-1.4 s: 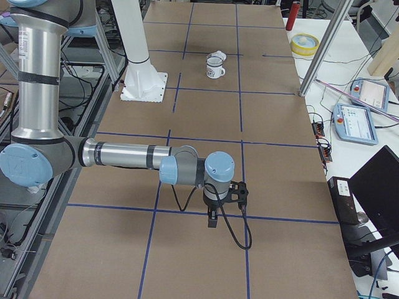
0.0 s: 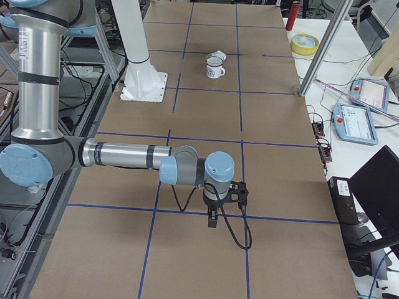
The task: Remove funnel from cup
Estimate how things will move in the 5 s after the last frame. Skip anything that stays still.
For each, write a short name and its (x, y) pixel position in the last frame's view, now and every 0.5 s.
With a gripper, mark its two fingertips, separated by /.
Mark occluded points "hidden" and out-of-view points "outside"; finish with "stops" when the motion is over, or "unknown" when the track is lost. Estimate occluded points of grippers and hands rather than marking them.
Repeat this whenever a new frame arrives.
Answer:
clear glass funnel: (214, 61) (214, 61) (214, 61) (214, 61) (214, 61) (214, 61) (214, 61) (214, 60) (214, 59) (214, 59) (221, 51)
robot's left gripper: (231, 5)/(230, 11) (229, 22)/(228, 29) (226, 32)/(224, 38) (218, 44)/(217, 51) (216, 50)/(214, 57) (216, 54)/(215, 58) (215, 56)/(215, 58) (215, 57)/(215, 58) (214, 57)/(214, 58) (213, 55)/(213, 56) (217, 46)/(217, 46)

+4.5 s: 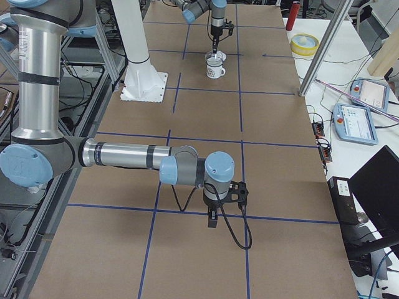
clear glass funnel: (214, 59) (222, 50) (231, 42) (239, 34) (254, 36) (267, 40) (264, 47) (261, 53) (259, 57) (258, 60) (258, 60)
robot's left gripper: (213, 55)/(213, 55) (218, 45)/(218, 45) (224, 30)/(224, 30) (235, 28)/(235, 29) (254, 32)/(254, 32) (264, 38)/(264, 39) (260, 46)/(259, 46) (258, 50)/(258, 50) (255, 54)/(255, 54) (255, 54)/(254, 56) (256, 47)/(254, 56)

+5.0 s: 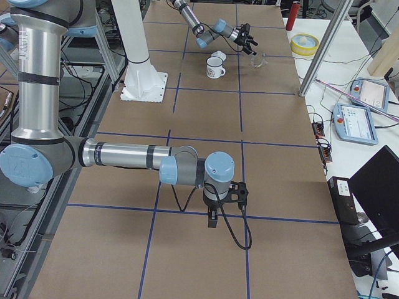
robot's left gripper: (255, 48)/(254, 56) (259, 37)/(256, 45) (249, 29)/(246, 37) (234, 36)/(232, 43) (225, 45)/(224, 52) (219, 51)/(219, 58) (218, 51)/(218, 57) stops

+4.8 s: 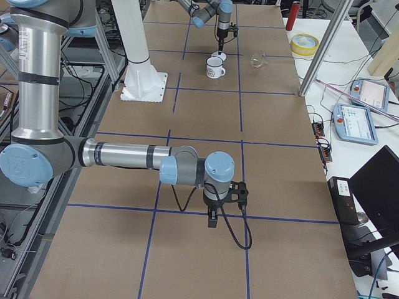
white lid with knob: (219, 56) (219, 56) (217, 46) (216, 45) (215, 48) (214, 52) (214, 55) (214, 58) stops
robot's left gripper: (218, 54)/(218, 57) (218, 53)/(218, 56) (215, 44)/(215, 47) (219, 33)/(220, 36) (214, 43)/(214, 46) (214, 50)/(214, 53) (215, 54)/(216, 57) stops

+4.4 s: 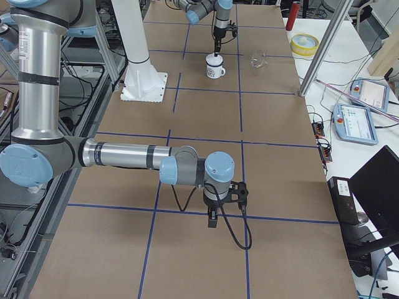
robot's left gripper: (214, 56)/(214, 59) (213, 56)/(214, 59) (213, 56)/(213, 59) (213, 56)/(213, 59) (213, 54)/(214, 60) (214, 52)/(214, 60) (212, 55)/(213, 62) (211, 56)/(211, 63) (209, 57)/(209, 65) stops

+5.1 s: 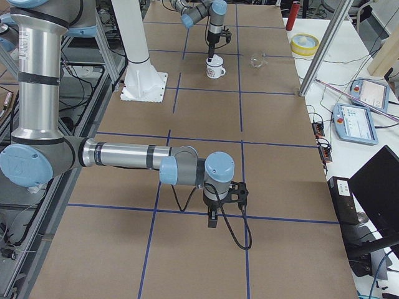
robot's left gripper: (208, 57)/(208, 64) (216, 45)/(216, 51) (235, 23)/(233, 29) (247, 6)/(243, 13) outside outside outside/(227, 2) stops

